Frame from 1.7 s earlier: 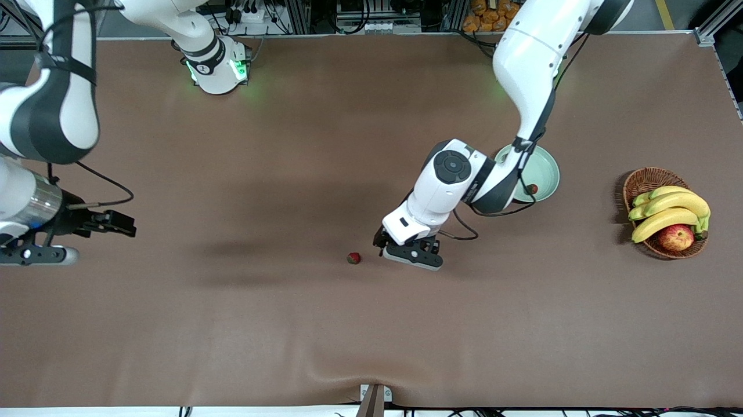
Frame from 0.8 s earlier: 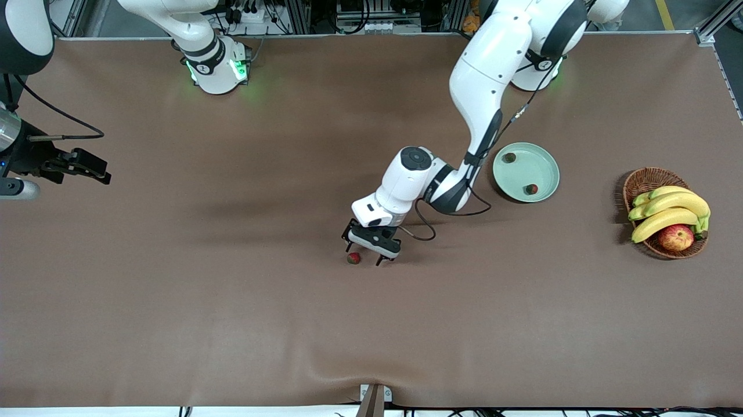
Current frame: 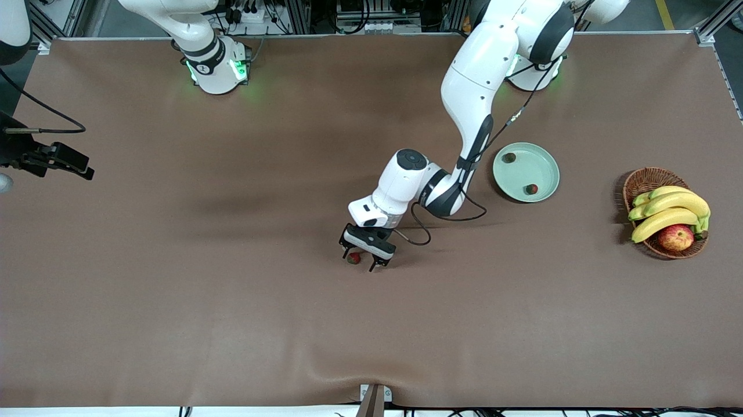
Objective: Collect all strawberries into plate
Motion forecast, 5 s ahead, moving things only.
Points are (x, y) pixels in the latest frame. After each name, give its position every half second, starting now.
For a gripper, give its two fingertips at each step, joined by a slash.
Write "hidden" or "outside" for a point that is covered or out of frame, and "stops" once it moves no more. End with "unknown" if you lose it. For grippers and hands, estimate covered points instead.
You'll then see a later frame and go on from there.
small red strawberry: (354, 257) (354, 257) (354, 257) (351, 258) (355, 264) (385, 263) hidden hidden hidden hidden hidden
robot's left gripper: (345, 258)/(369, 269) (344, 254)/(365, 265) (345, 255)/(359, 263) (344, 256)/(353, 261) (348, 264)/(358, 269) (381, 268)/(391, 272) (423, 245)/(434, 247) (476, 218)/(487, 219) (508, 204)/(519, 204) (520, 192)/(530, 192) (517, 187)/(530, 186)
robot's right gripper: (47, 173)/(91, 176) (48, 174)/(92, 176) (53, 175)/(96, 177) (53, 175)/(97, 177) (57, 176)/(100, 177) (61, 176)/(103, 178) (62, 177)/(104, 178) (70, 177)/(112, 178) (70, 177)/(112, 178) (65, 177)/(107, 178) (62, 177)/(104, 178)

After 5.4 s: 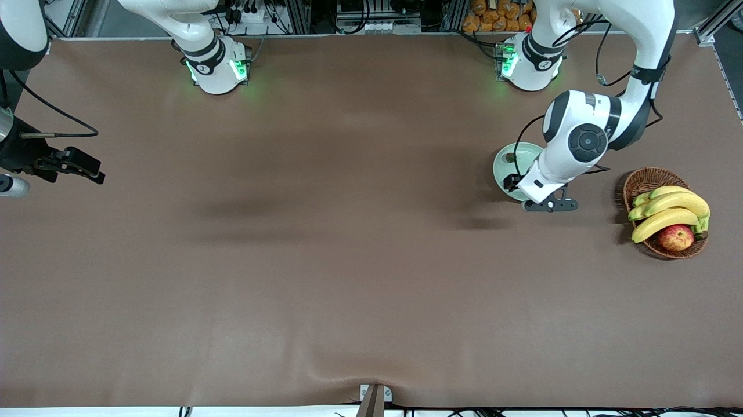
robot's left gripper: (511, 190)/(541, 189) (538, 208)/(572, 204) (585, 230)/(621, 224) (623, 219)/(665, 212) (623, 200)/(669, 195) (639, 183)/(687, 177) (656, 183)/(706, 179) (650, 182)/(699, 179) (645, 176)/(693, 174) (645, 178)/(693, 176) (654, 179)/(703, 175)
robot's right gripper: (58, 179)/(101, 180) (60, 171)/(103, 172) (34, 154)/(80, 156) (32, 153)/(79, 155) (34, 154)/(81, 156) (38, 157)/(85, 158) (41, 158)/(87, 160) stops

